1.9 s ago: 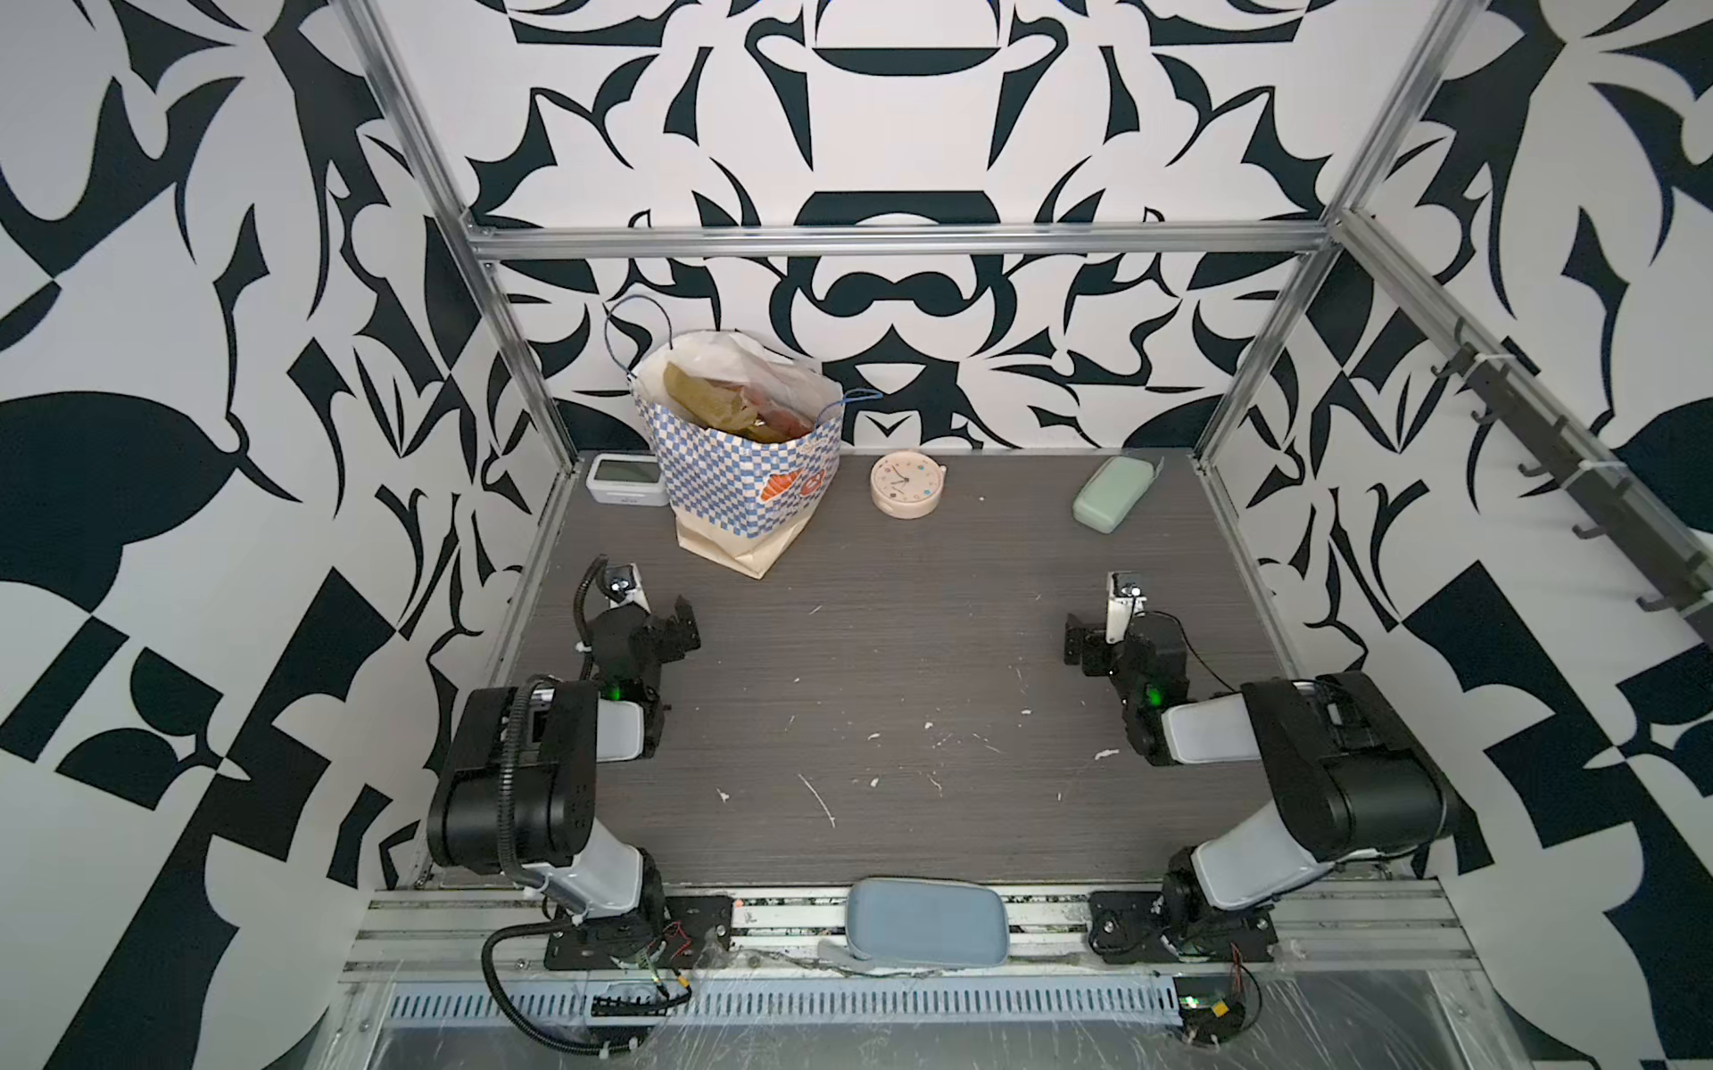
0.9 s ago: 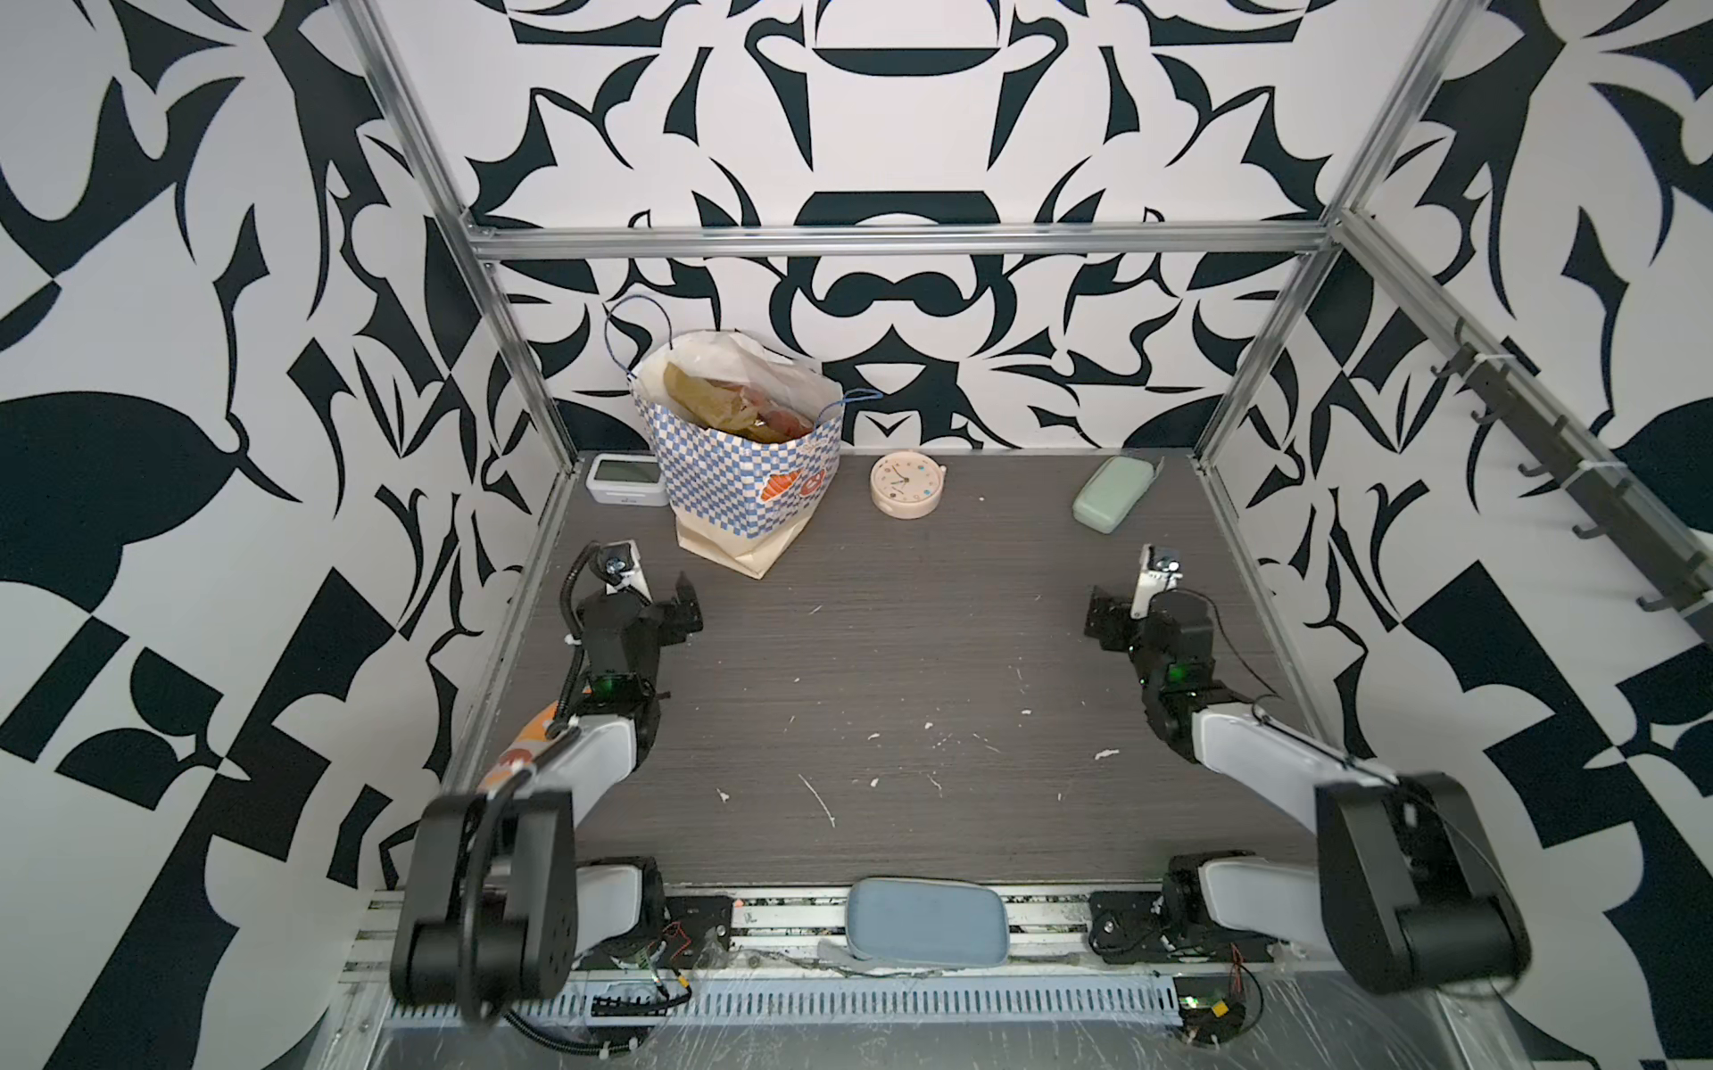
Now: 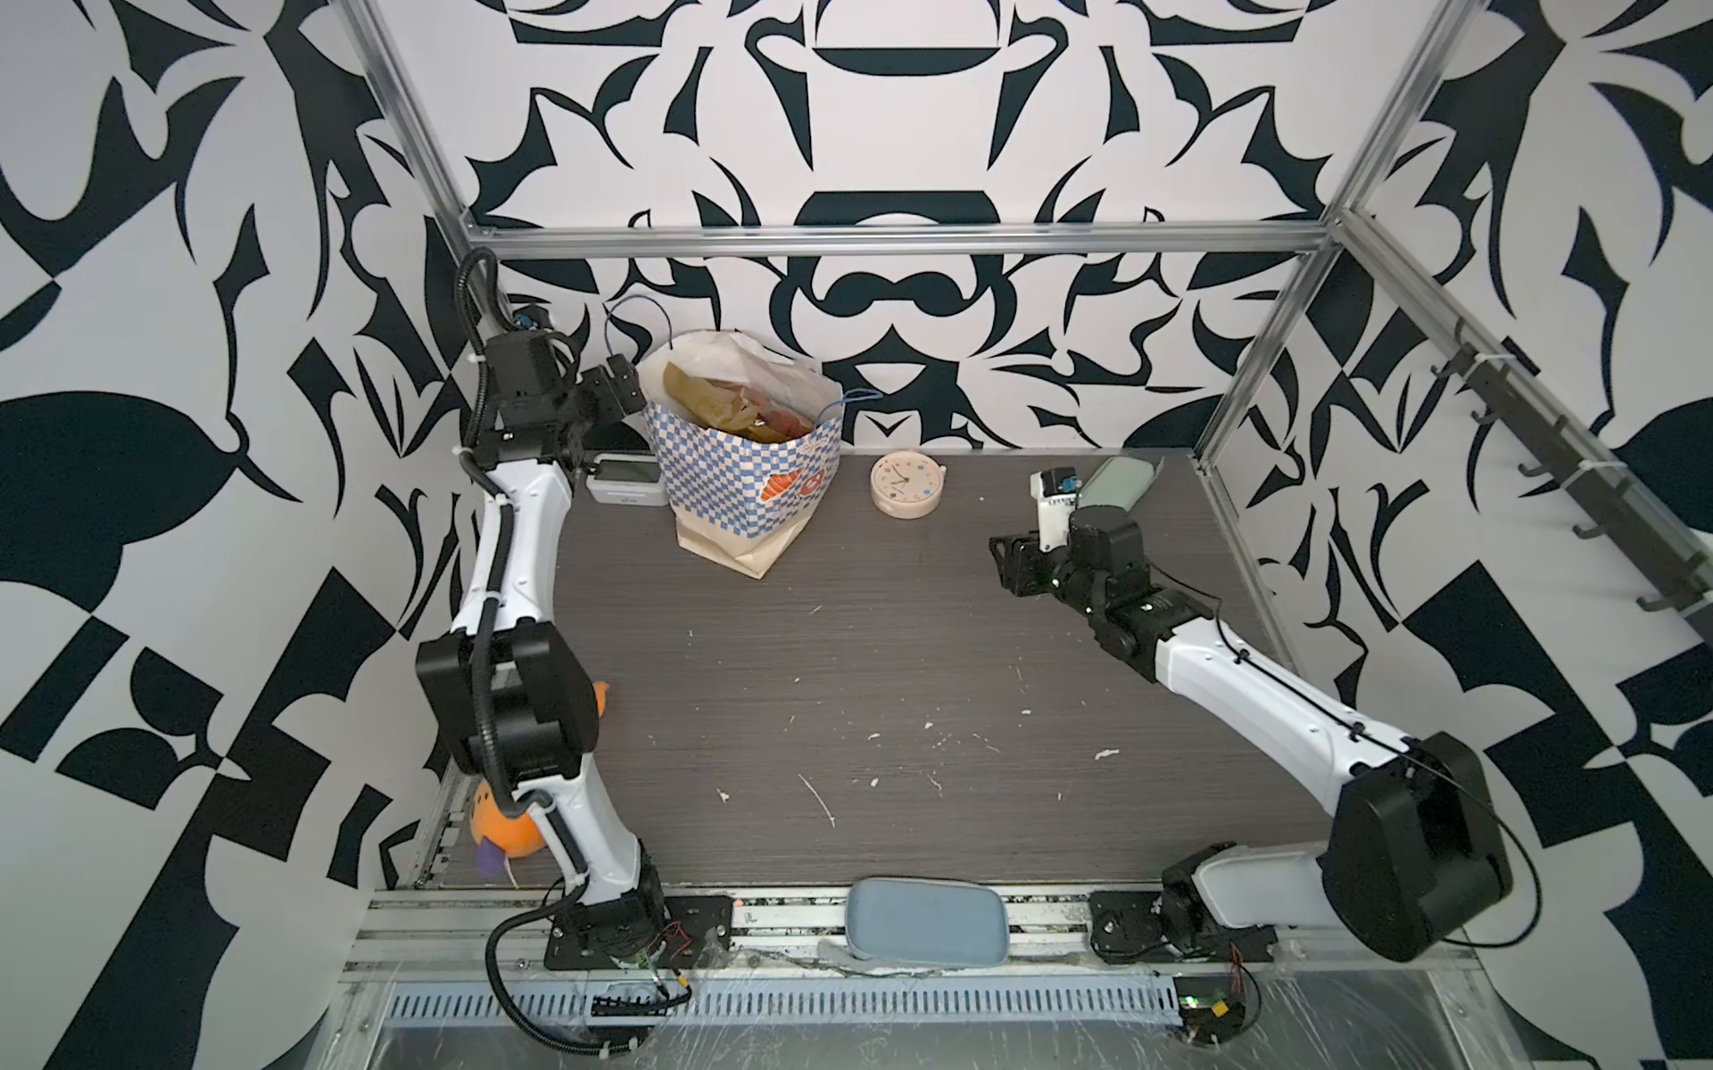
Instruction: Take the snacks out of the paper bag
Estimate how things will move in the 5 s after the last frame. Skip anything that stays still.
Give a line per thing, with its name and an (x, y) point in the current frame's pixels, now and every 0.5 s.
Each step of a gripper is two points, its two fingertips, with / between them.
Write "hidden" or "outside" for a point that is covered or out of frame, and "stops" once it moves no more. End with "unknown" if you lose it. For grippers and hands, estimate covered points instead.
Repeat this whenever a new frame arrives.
blue checkered paper bag: (741, 455) (741, 455) (743, 455) (747, 455) (754, 468) (763, 493) (772, 518) (799, 535) (817, 543) (802, 543) (797, 543)
gold and red chip bag: (733, 417) (733, 417) (735, 417) (739, 419) (745, 435) (752, 464) (759, 492) (784, 512) (803, 520) (786, 530) (781, 532)
robot's left gripper: (571, 392)/(634, 370) (604, 395)/(657, 375) (649, 393)/(669, 386) (668, 393)/(669, 392) (673, 406)/(674, 406) (679, 452)/(680, 451) (691, 497)/(693, 496) (745, 537)/(746, 537) (748, 535)/(780, 535) (639, 495)/(711, 492) (541, 510)/(569, 479)
robot's right gripper: (993, 540)/(1029, 536) (995, 546)/(1032, 541) (993, 547)/(1029, 542) (988, 538)/(1022, 534) (985, 532)/(1019, 528) (964, 518)/(996, 515) (919, 504)/(948, 502) (960, 476)/(994, 475) (992, 472)/(1027, 474) (949, 500)/(980, 501) (939, 491)/(969, 493)

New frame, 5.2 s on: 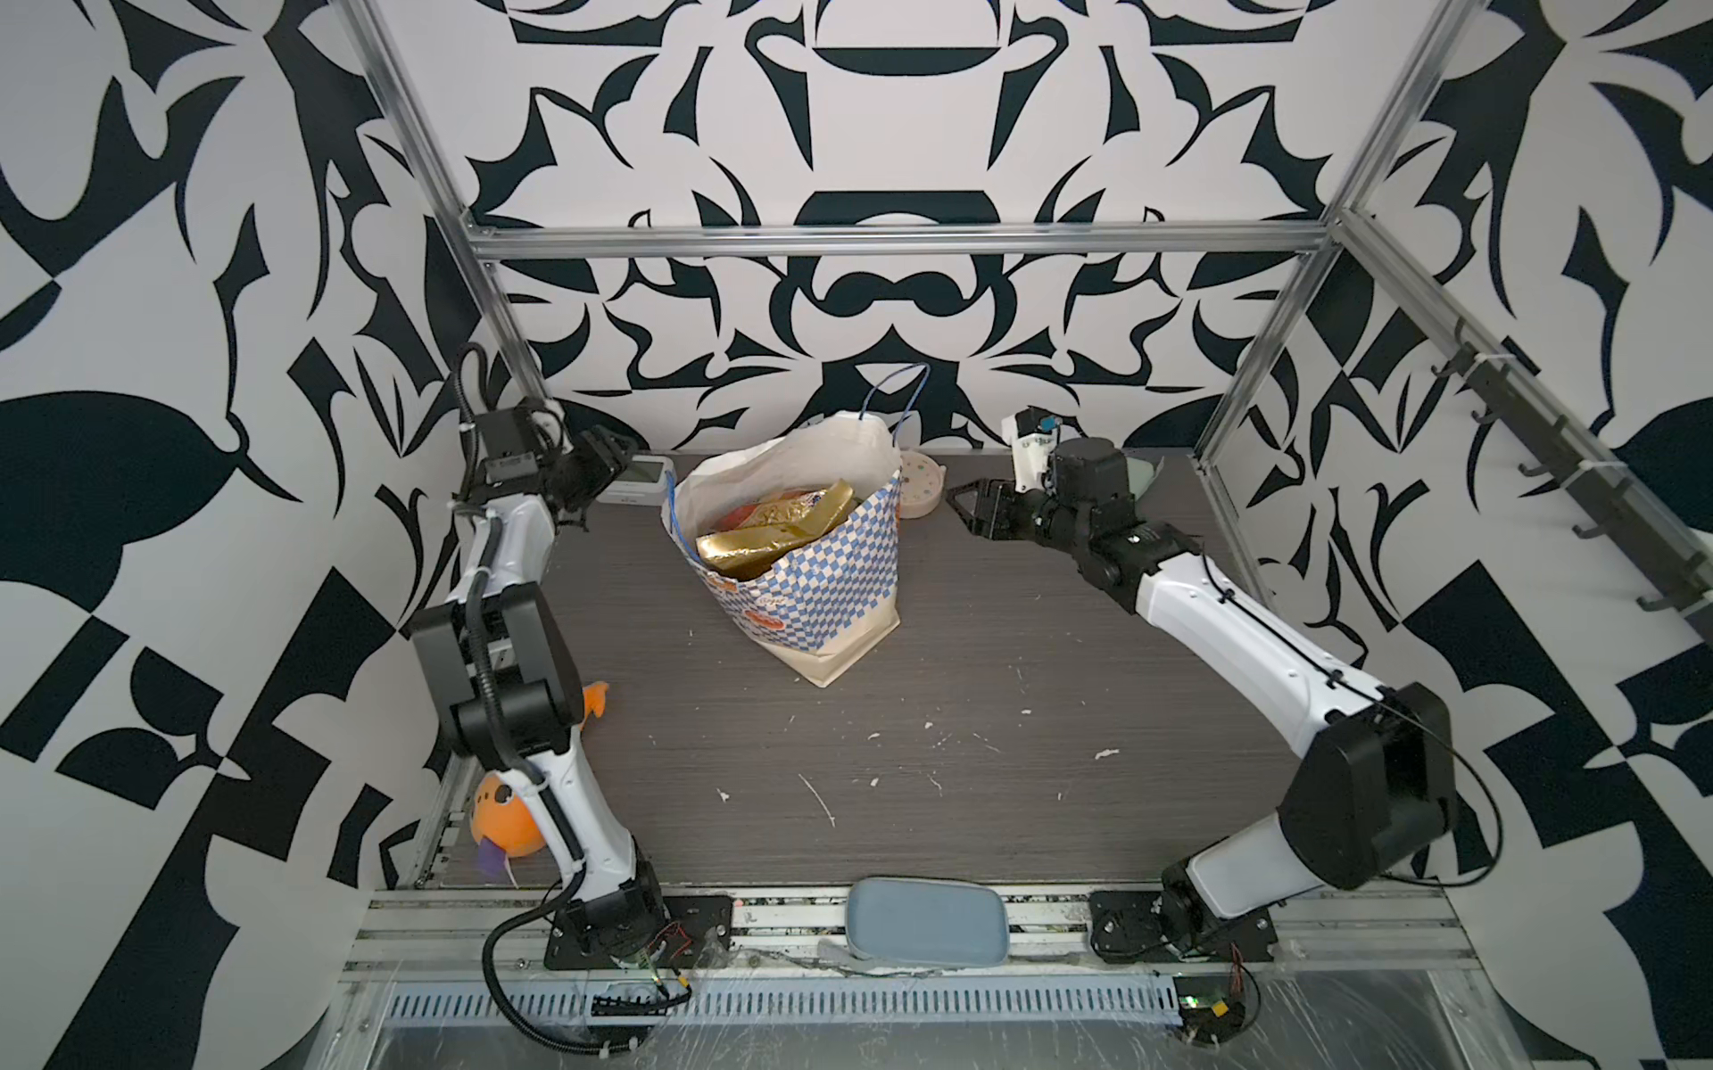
blue checkered paper bag: (795, 543) (795, 543) (806, 559) (810, 569) (809, 565) (824, 574) (873, 594) (913, 610) stops
gold and red chip bag: (779, 532) (779, 532) (781, 556) (789, 567) (795, 569) (806, 580) (864, 602) (910, 621) stops
robot's left gripper: (611, 466)/(636, 442) (760, 464)/(782, 453) (754, 515)/(774, 507) (762, 534)/(782, 525) (690, 510)/(707, 501) (728, 578)/(742, 570) (810, 606)/(819, 600) (765, 531)/(813, 518) (794, 471)/(850, 474) (800, 485)/(854, 490) (804, 492)/(857, 497)
robot's right gripper: (946, 495)/(975, 496) (972, 506)/(1002, 505) (970, 514)/(1001, 514) (929, 568)/(957, 568) (937, 545)/(965, 546) (934, 516)/(962, 515) (968, 488)/(999, 486) (918, 552)/(955, 534) (920, 556)/(971, 526) (953, 595)/(997, 576) (923, 583)/(960, 579)

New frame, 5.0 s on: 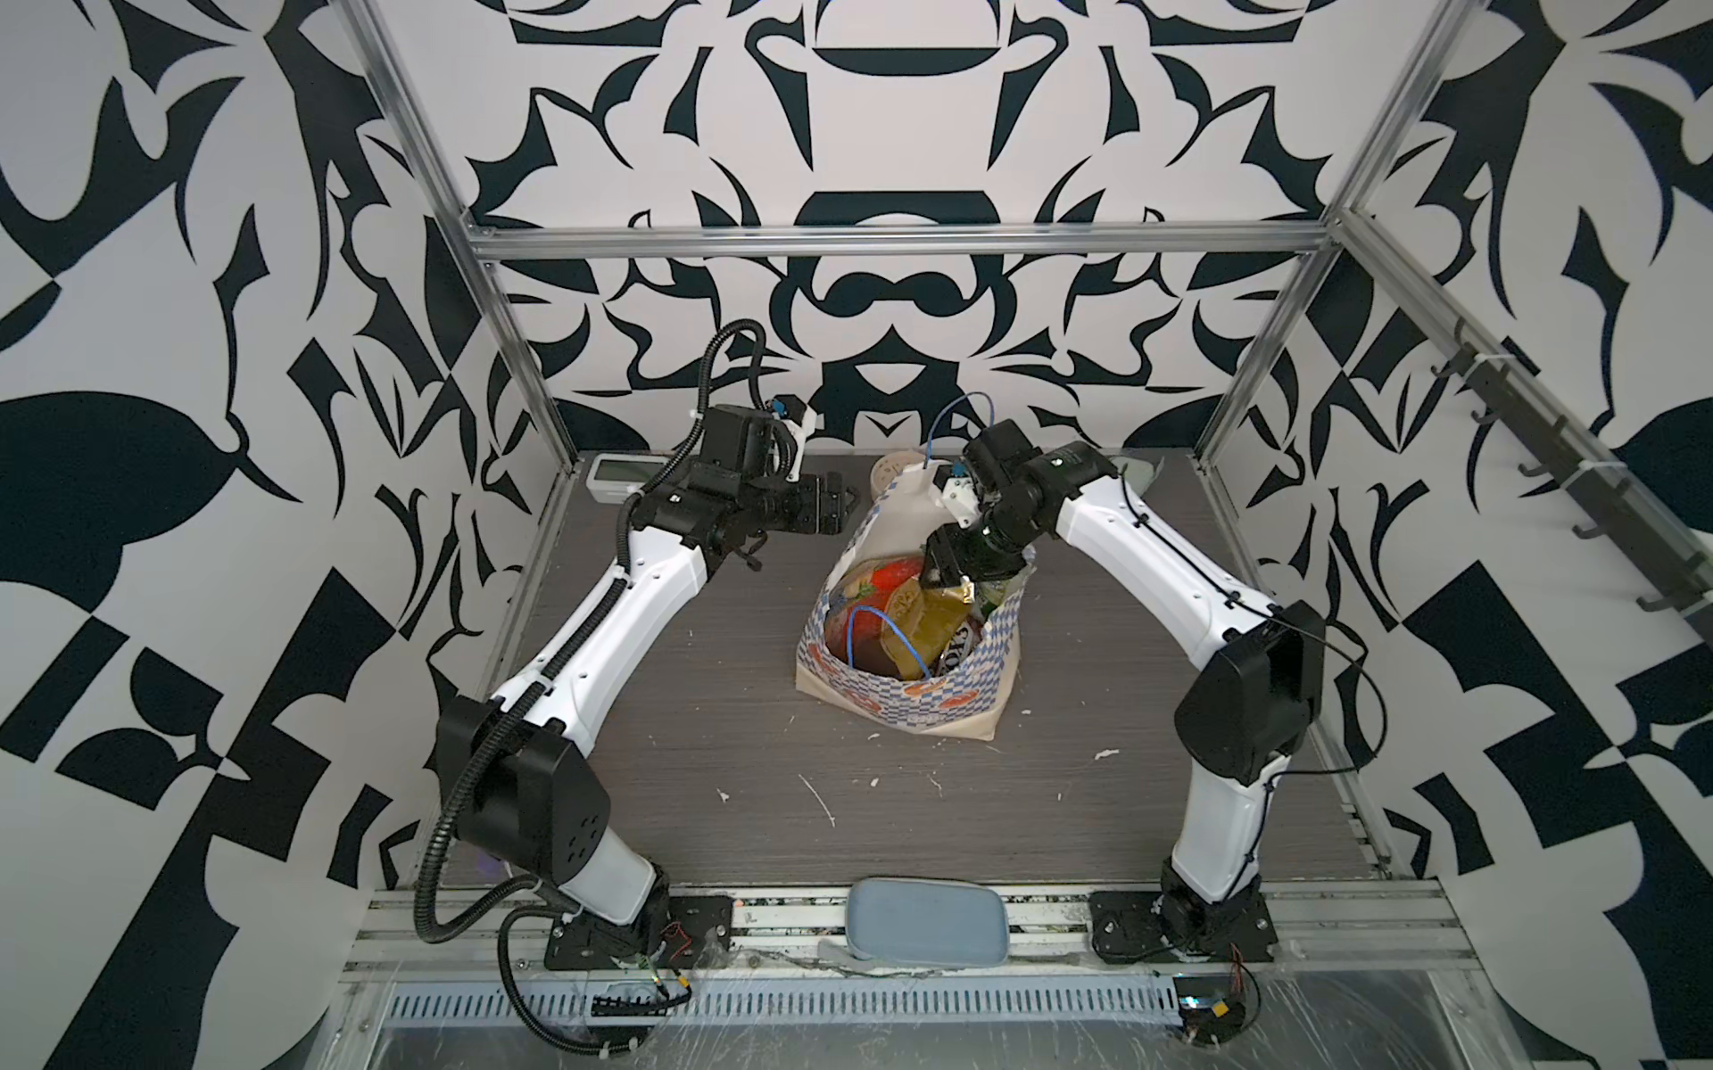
gold and red chip bag: (902, 618) (897, 610) (898, 605) (899, 600) (900, 588) (907, 565) (931, 552) (969, 556) (949, 587) (921, 618) (920, 622)
robot's left gripper: (804, 492)/(857, 497) (802, 499)/(855, 504) (764, 496)/(821, 497) (763, 491)/(820, 490) (774, 474)/(830, 480) (775, 473)/(832, 479) (767, 471)/(828, 477) (763, 472)/(825, 479) (765, 474)/(826, 481) (769, 483)/(830, 491) (769, 489)/(830, 498)
robot's right gripper: (923, 583)/(960, 579) (911, 569)/(912, 569) (896, 544)/(897, 544) (904, 531)/(904, 531) (910, 522)/(911, 522) (922, 500)/(922, 500) (930, 456)/(930, 456) (947, 406)/(948, 406) (960, 419)/(965, 419) (873, 587)/(936, 548) (867, 598)/(934, 559)

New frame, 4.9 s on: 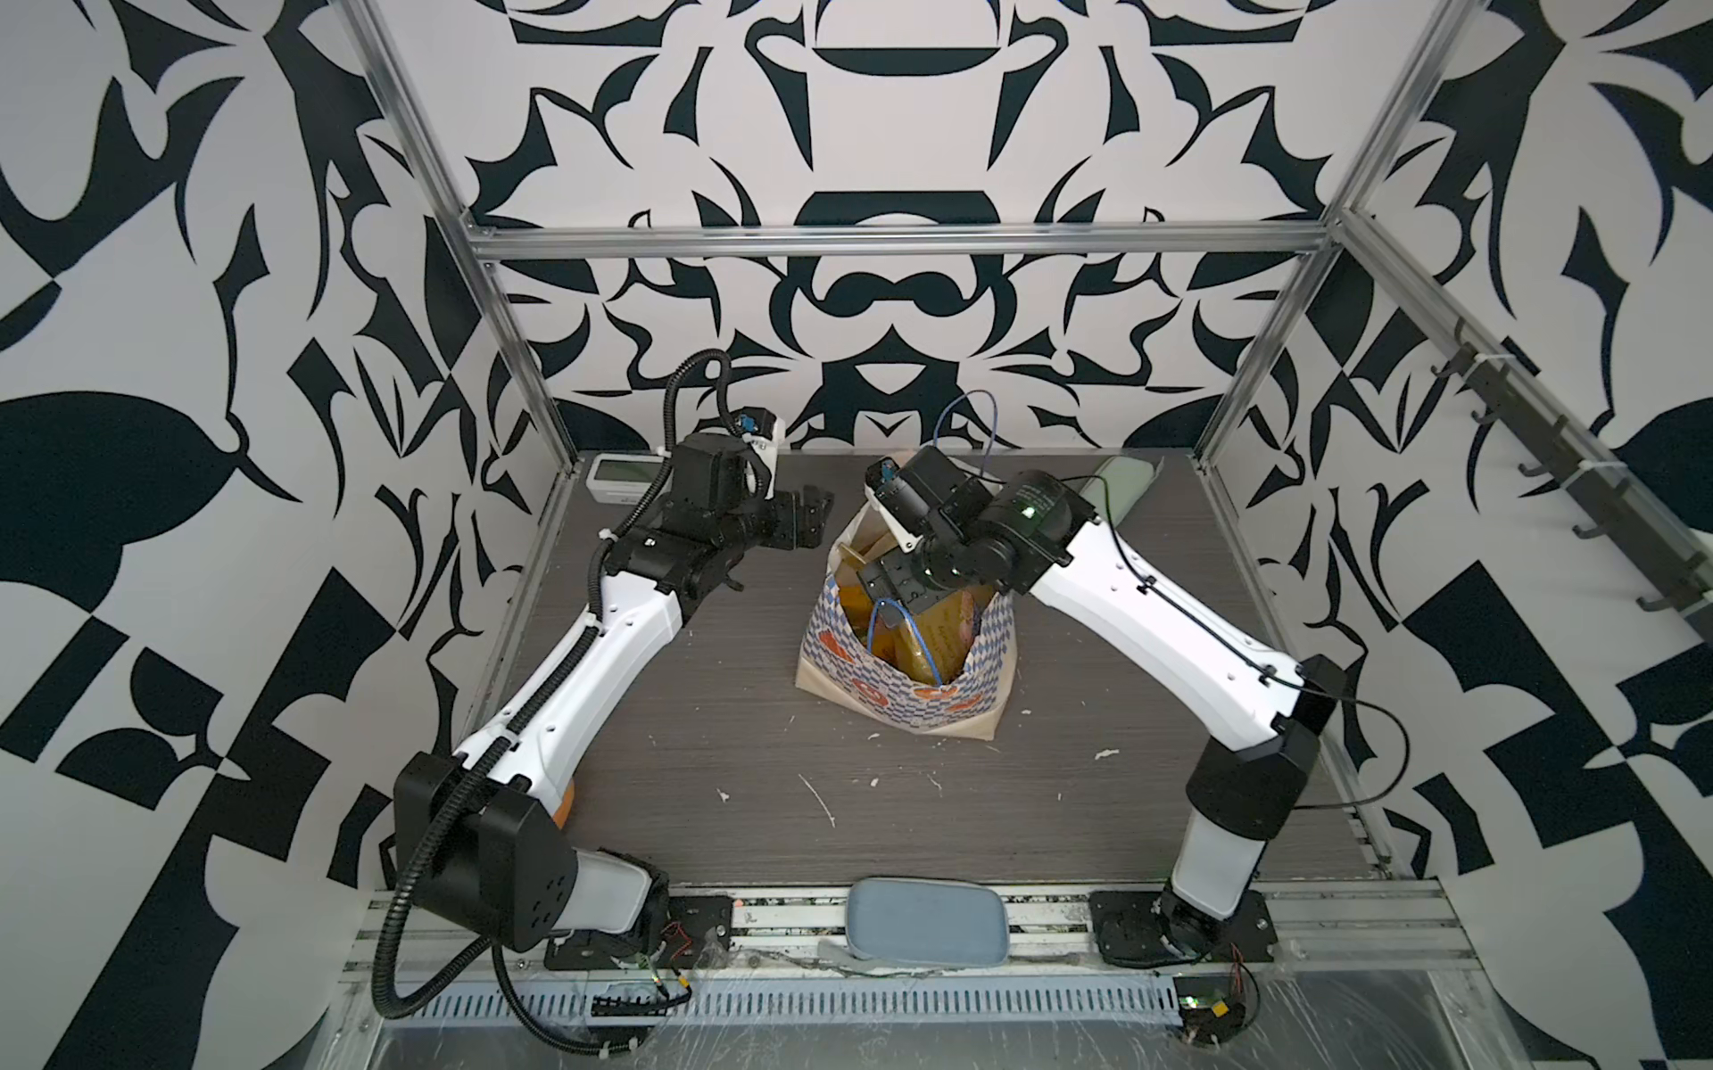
gold and red chip bag: (921, 621) (915, 626) (931, 594) (950, 547) (977, 493) (984, 516) (966, 559) (965, 560) (960, 561) stops
robot's right gripper: (874, 595)/(940, 554) (877, 590)/(892, 582) (904, 547)/(905, 546) (930, 487)/(931, 487) (962, 414)/(963, 415) (1065, 286)/(1066, 286) (952, 496)/(1014, 472) (969, 547)/(1032, 501) (946, 556)/(982, 531) (929, 553)/(953, 537) (938, 542)/(942, 540)

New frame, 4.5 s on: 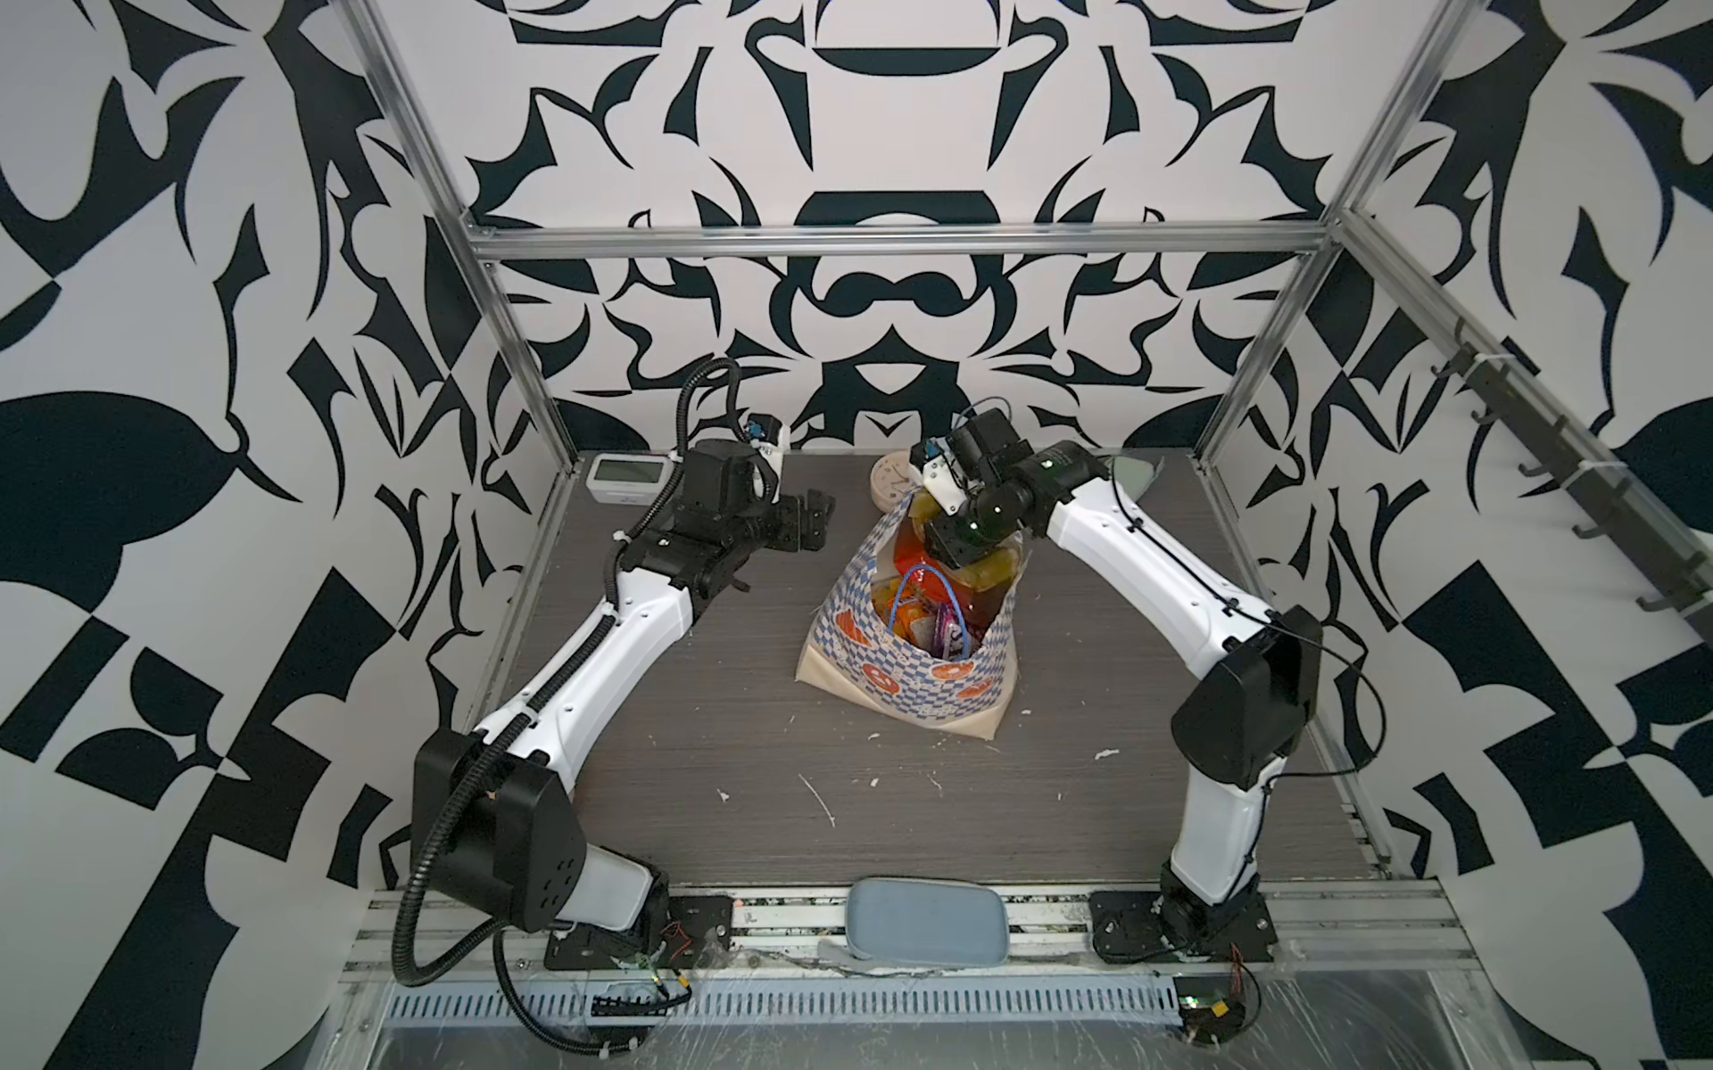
gold and red chip bag: (956, 562) (953, 551) (951, 539) (961, 495) (1040, 377) (1100, 401) (1079, 554) (1055, 548) (1065, 548) (1091, 558) (1108, 564)
robot's right gripper: (929, 553)/(953, 537) (938, 542)/(942, 540) (945, 516)/(946, 516) (957, 442)/(958, 443) (1022, 293)/(1022, 294) (1132, 306)/(1132, 307) (1077, 494)/(1077, 495) (1052, 491)/(1052, 492) (1080, 499)/(1081, 500) (1125, 508)/(1136, 524) (1155, 505)/(1167, 522)

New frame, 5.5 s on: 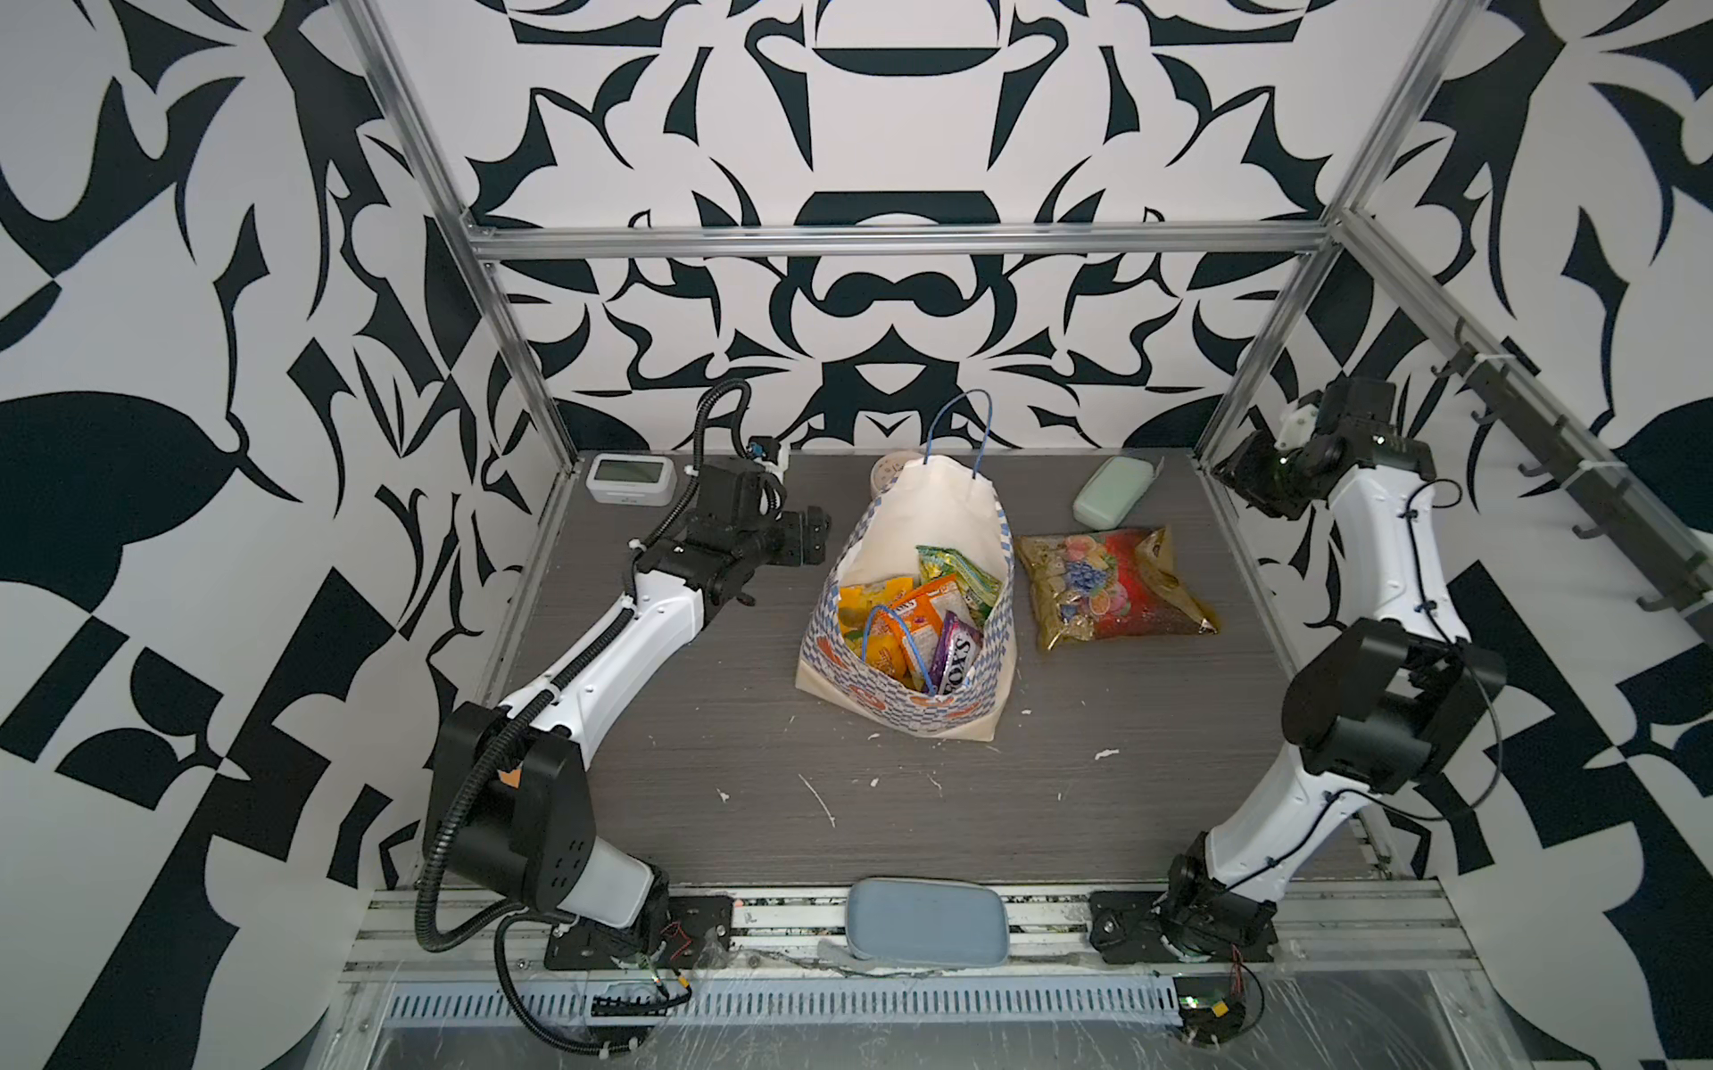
blue checkered paper bag: (913, 605) (913, 605) (913, 605) (912, 605) (906, 607) (870, 584) (811, 540) (840, 589) (865, 597) (867, 604) (873, 613)
robot's left gripper: (768, 517)/(827, 521) (781, 456)/(842, 468) (840, 478)/(902, 513) (845, 503)/(894, 537) (804, 514)/(820, 523) (777, 519)/(778, 519) (710, 490)/(711, 490) (755, 566)/(756, 567) (781, 564)/(782, 564) (784, 568)/(784, 568) (813, 614)/(814, 615)
robot's right gripper: (1207, 471)/(1230, 487) (1081, 571)/(1096, 582) (1071, 496)/(1102, 513) (950, 517)/(1017, 520) (983, 550)/(1047, 544) (977, 548)/(978, 548) (889, 466)/(890, 466) (911, 508)/(912, 508) (909, 472)/(926, 467) (854, 586)/(866, 579) (923, 686)/(931, 681)

